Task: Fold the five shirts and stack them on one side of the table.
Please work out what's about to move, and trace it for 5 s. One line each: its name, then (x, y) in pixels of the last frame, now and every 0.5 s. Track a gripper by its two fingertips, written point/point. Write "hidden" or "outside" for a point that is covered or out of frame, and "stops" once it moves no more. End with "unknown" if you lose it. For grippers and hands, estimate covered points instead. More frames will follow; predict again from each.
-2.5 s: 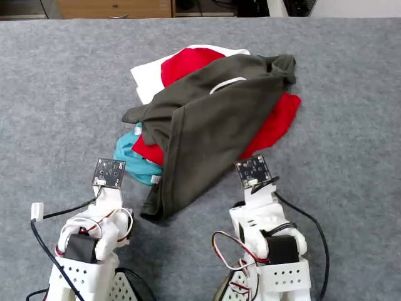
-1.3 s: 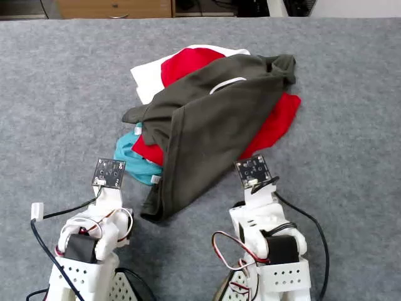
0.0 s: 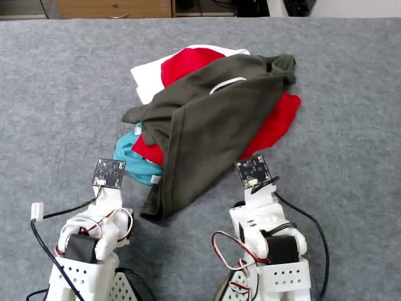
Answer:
left gripper: (114, 207)/(120, 208) (114, 207)/(120, 208) (114, 207)/(120, 208) (114, 207)/(120, 208) (112, 206)/(119, 208) (110, 206)/(117, 207) (104, 200)/(114, 201) (93, 185)/(109, 185) (95, 161)/(118, 164) (130, 138)/(158, 147) (157, 128)/(187, 141)

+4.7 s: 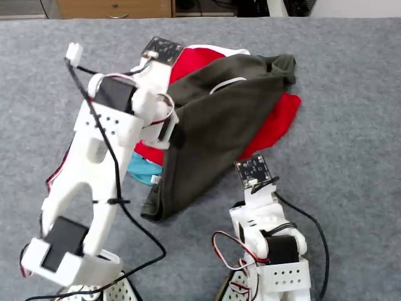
dark olive shirt: (209, 125) (209, 125) (209, 122) (187, 95) (126, 96) (63, 124) (31, 149) (25, 154) (24, 153) (25, 149) (25, 147)
red shirt: (212, 114) (212, 114) (212, 114) (198, 106) (182, 109) (175, 113) stops
white shirt: (194, 85) (194, 85) (194, 85) (191, 84) (187, 86) stops
left gripper: (150, 130)/(180, 142) (162, 127)/(192, 141) (174, 130)/(180, 134) (143, 98)/(150, 100) outside outside outside outside outside outside outside

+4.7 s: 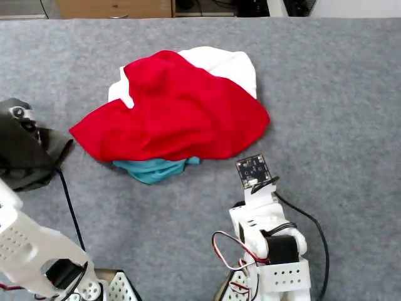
dark olive shirt: (25, 147) (25, 147) (25, 147) (25, 147) (25, 147) (25, 147) (23, 151) (20, 157) (19, 162) (20, 165) (21, 167)
red shirt: (175, 113) (175, 113) (175, 113) (175, 113) (147, 105) (118, 97) (48, 120) (10, 145) (6, 156) (5, 164) hidden
white shirt: (185, 88) (185, 88) (185, 88) (185, 88) (166, 86) (148, 83) (86, 96) (50, 109) (43, 117) stops
left gripper: outside outside (89, 113)/(115, 117) (149, 122)/(175, 127) (113, 105)/(130, 107) (76, 88)/(86, 87) outside outside outside outside (53, 71)/(79, 63)

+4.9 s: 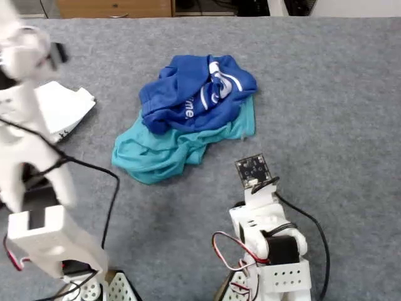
blue printed shirt: (197, 95) (197, 95) (197, 95) (181, 87) (166, 79) (130, 75) (147, 76) (172, 87) (180, 100) stops
teal shirt: (180, 139) (180, 139) (180, 139) (170, 132) (160, 126) (103, 124) (128, 127) (163, 138) (170, 155) (168, 159) (168, 161)
left gripper: (39, 66)/(65, 55) (108, 93)/(133, 92) (178, 120)/(201, 129) (158, 96)/(174, 102) (139, 73)/(148, 74) (69, 62)/(77, 61) (119, 65)/(127, 66) (167, 77)/(175, 80) (152, 94)/(170, 98) (135, 127)/(166, 137) (146, 166)/(161, 172)

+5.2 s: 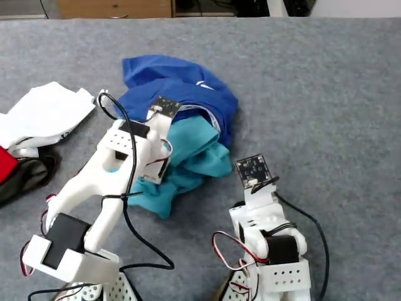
red shirt: (5, 164) (5, 164) hidden (4, 171) (4, 174) (4, 176) (4, 176) (4, 176) hidden hidden hidden
teal shirt: (167, 162) (167, 154) (103, 119) (26, 135) (34, 145) stops
left gripper: (152, 172)/(159, 175) (140, 147)/(148, 149) (14, 78)/(21, 77) outside outside outside outside outside (0, 159)/(1, 152) (0, 158)/(3, 151) (0, 169)/(5, 162)
right gripper: (241, 203)/(248, 201) (241, 203)/(248, 201) (241, 203)/(248, 201) (241, 203)/(248, 201) (241, 203)/(248, 201) (241, 203)/(248, 201) (241, 200)/(248, 199) (241, 198)/(248, 196) (247, 179)/(253, 177) (252, 144)/(260, 143) (229, 135)/(243, 127)

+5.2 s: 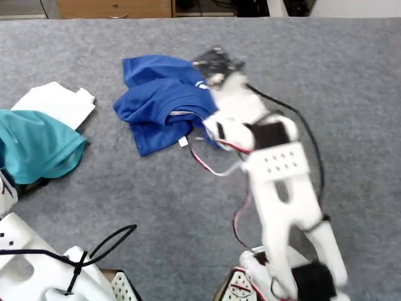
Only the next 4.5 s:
blue printed shirt: (176, 103) (176, 103) (176, 103) (175, 103) (175, 104) (174, 104) (175, 106) (181, 108) (200, 116) (216, 123)
left gripper: (0, 177)/(5, 170) (1, 180)/(9, 173) (3, 182)/(12, 176) (3, 182)/(12, 176) (3, 182)/(12, 176) (4, 183)/(14, 176) (9, 186)/(18, 180) stops
right gripper: (213, 137)/(232, 124) (184, 134)/(198, 118) (161, 130)/(171, 114) (163, 124)/(169, 115) (161, 129)/(172, 114) (163, 136)/(166, 129) (182, 134)/(185, 127) (213, 138)/(217, 131) (268, 140)/(272, 134) (312, 142)/(316, 135)

